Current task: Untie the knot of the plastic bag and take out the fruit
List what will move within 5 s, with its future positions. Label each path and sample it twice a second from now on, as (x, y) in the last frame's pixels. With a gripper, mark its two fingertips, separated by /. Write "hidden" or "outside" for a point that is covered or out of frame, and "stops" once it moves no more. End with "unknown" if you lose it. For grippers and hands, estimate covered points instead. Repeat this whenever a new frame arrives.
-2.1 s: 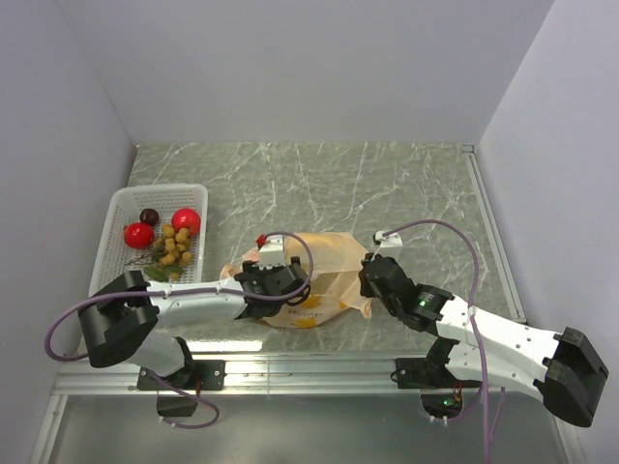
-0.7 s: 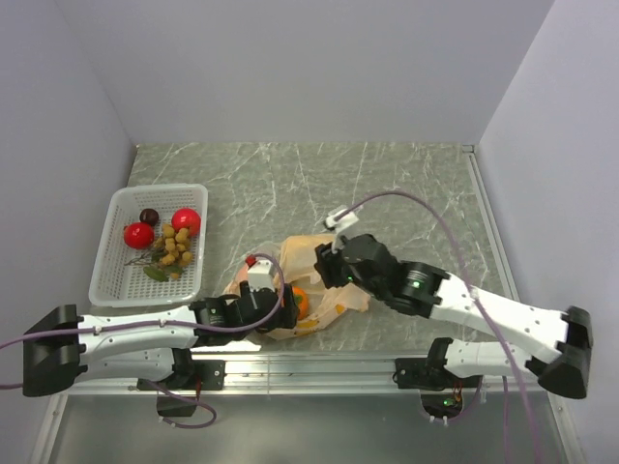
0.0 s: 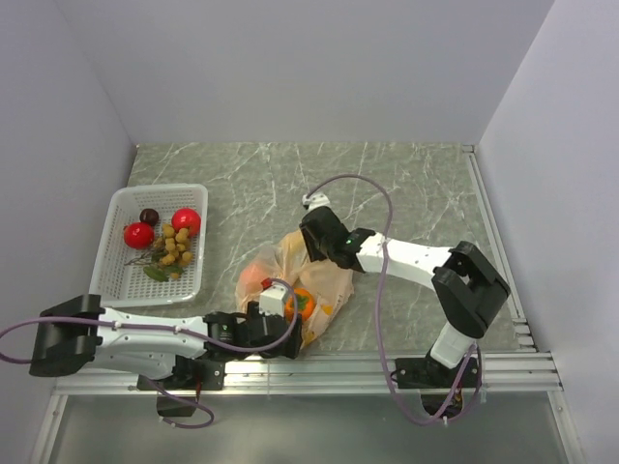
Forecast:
orange with green stem: (299, 304) (300, 302) (299, 295) hidden hidden hidden hidden (306, 307) hidden hidden (161, 276)
robot's left gripper: (272, 332)/(301, 341) (275, 316)/(306, 322) (288, 292)/(319, 295) (297, 284)/(319, 285) (284, 304)/(316, 307) (287, 305)/(319, 310) (291, 294)/(324, 299) (289, 295)/(320, 301) (297, 283)/(326, 288) (175, 223)/(201, 208) (134, 248)/(164, 225)
robot's right gripper: (310, 249)/(321, 245) (314, 254)/(327, 249) (337, 285)/(350, 282) stops

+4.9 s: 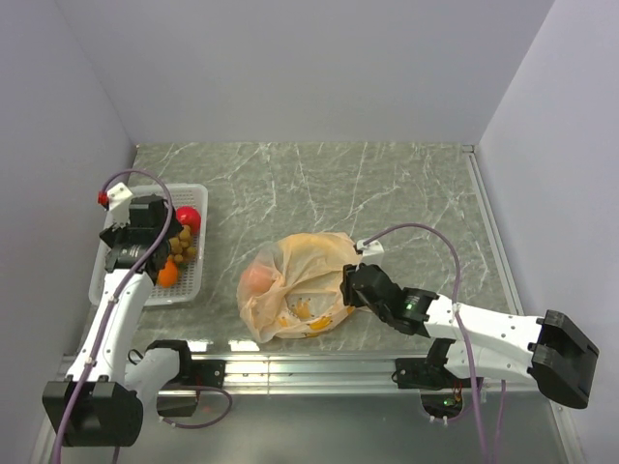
translucent orange plastic bag: (298, 285) (301, 285) (308, 287) (310, 286) (311, 285) (310, 285) (307, 277) (306, 279) (309, 293) (316, 302) (326, 302)
orange with green stem: (163, 273) hidden (147, 284) (147, 284) (147, 284) (147, 284) (147, 284) (147, 284) (147, 284) (147, 284) hidden
yellow banana bunch: (310, 248) (310, 248) (313, 250) (319, 256) (324, 262) (323, 269) (318, 270) (320, 273) (315, 255) (270, 211) (183, 195)
plain orange: (256, 278) (256, 278) hidden hidden hidden (271, 250) hidden hidden hidden hidden (282, 274)
robot's left gripper: (134, 248)/(164, 225) (220, 239)/(252, 235) (290, 277)/(320, 287) (296, 285)/(325, 290) (304, 268)/(333, 259) (312, 275)/(341, 267) (328, 276)/(337, 274) (317, 286)/(325, 289) (329, 297)/(336, 304) (297, 216)/(306, 218) (181, 195)/(190, 188)
robot's right gripper: (341, 286)/(353, 284) (344, 269)/(356, 266) (335, 255)/(354, 246) (333, 235)/(333, 235) (342, 243)/(342, 243) (343, 258)/(343, 258) (356, 258)/(356, 258) (370, 252)/(370, 252) (354, 261)/(354, 261) (358, 278)/(358, 278) (380, 249)/(380, 249)

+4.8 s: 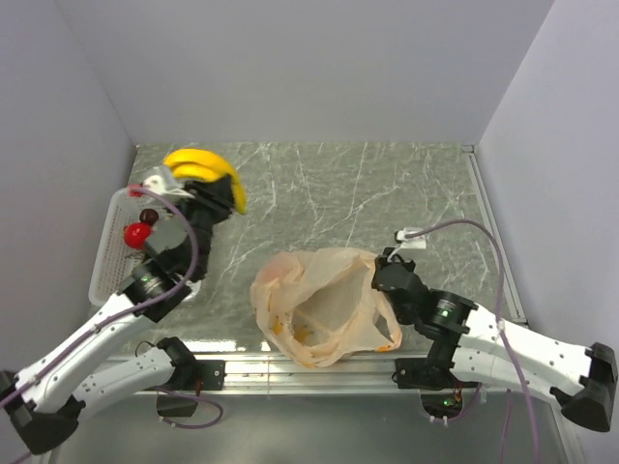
translucent orange plastic bag: (322, 304) (335, 298) (335, 298) (337, 298) (339, 298) (335, 297) stops
yellow banana bunch: (207, 176) (136, 232) (152, 263) stops
plain orange: (280, 270) (287, 282) (287, 282) (290, 277) (292, 271) hidden hidden hidden (297, 263) stops
robot's left gripper: (220, 180)/(229, 175) (158, 232)/(166, 224) (158, 231)/(185, 208) (317, 284)/(340, 290) (331, 309)/(348, 314) (290, 307)/(316, 309) (283, 313)/(315, 316) (298, 315)/(325, 320) (302, 319)/(324, 324) (323, 302)/(343, 312) (259, 222)/(280, 219)

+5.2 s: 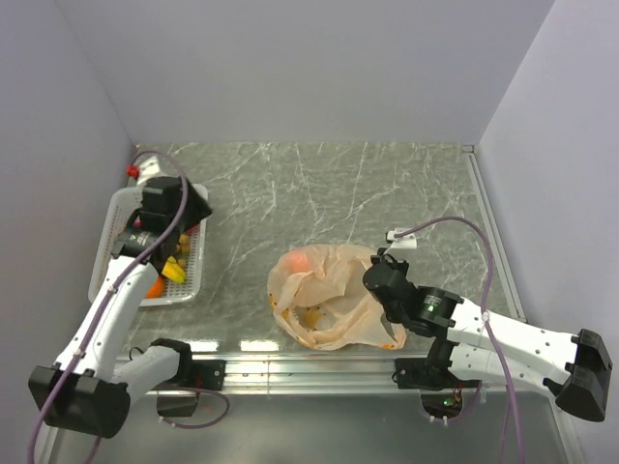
translucent orange plastic bag: (333, 297) (333, 296) (337, 287) (349, 287) (359, 288) (361, 288) (348, 288) (341, 289) (339, 290) (336, 294) (335, 295)
plain orange: (297, 263) (297, 263) (301, 265) (321, 261) hidden hidden hidden (340, 308) (346, 303) stops
robot's left gripper: (188, 214)/(208, 203) (158, 242)/(187, 222) (233, 241)/(263, 239) (283, 263)/(306, 273) (335, 289)/(358, 300) (326, 277)/(360, 287) (312, 267)/(312, 267) (327, 268)/(327, 268) (295, 275)/(296, 275) (287, 290)/(311, 294) (293, 266)/(323, 275)
robot's right gripper: (376, 261)/(376, 261) (376, 260)/(376, 260) (368, 232)/(368, 232) (349, 238)/(349, 238) (360, 237)/(360, 237) (365, 241)/(365, 241) (368, 249)/(368, 249) (366, 261)/(366, 261) (364, 266)/(365, 266) (369, 270)/(369, 270) (365, 278)/(365, 278)

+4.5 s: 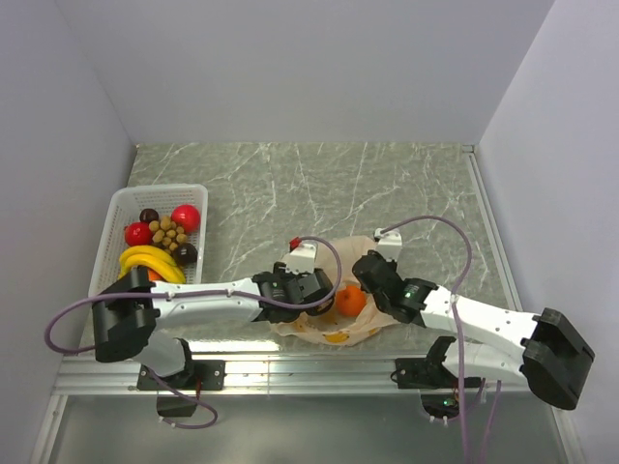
plain orange: (350, 301) (349, 304) (348, 303) (346, 304) (343, 305) (328, 301) (251, 272) (174, 242) (181, 282) stops
robot's left gripper: (287, 290)/(311, 294) (293, 266)/(323, 275) (323, 290)/(350, 305) (332, 291)/(361, 302) (338, 297)/(362, 306) (322, 295)/(346, 302) (288, 239)/(313, 240) (150, 239)/(172, 222) (140, 255)/(170, 232) (152, 249)/(183, 229) (159, 246)/(191, 229)
robot's right gripper: (369, 270)/(369, 270) (365, 278)/(365, 278) (363, 276)/(363, 276) (365, 278)/(365, 278) (366, 279)/(366, 279) (365, 277)/(365, 277) (365, 278)/(365, 278) (371, 273)/(371, 273) (388, 246)/(389, 246) (362, 245)/(389, 245) (376, 263)/(376, 263)

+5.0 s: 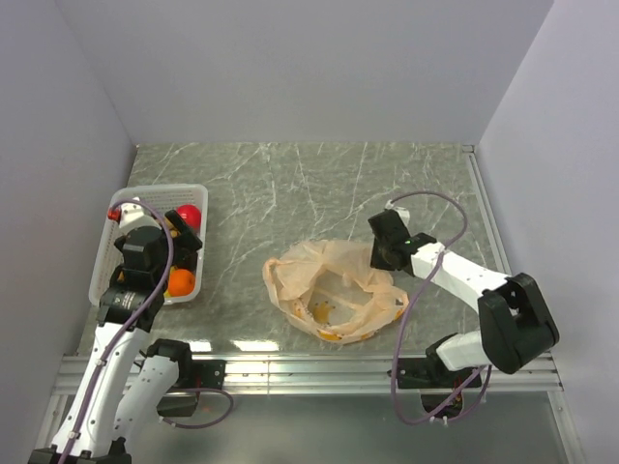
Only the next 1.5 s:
translucent orange plastic bag: (334, 291) (416, 250) (450, 245) (452, 245)
robot's left gripper: (159, 246)/(192, 229) (149, 238)/(183, 221) (69, 268)/(104, 244) (5, 326)/(32, 304)
robot's right gripper: (379, 262)/(379, 262) (478, 245)/(483, 251) (486, 238)/(506, 264) (481, 244)/(511, 259)

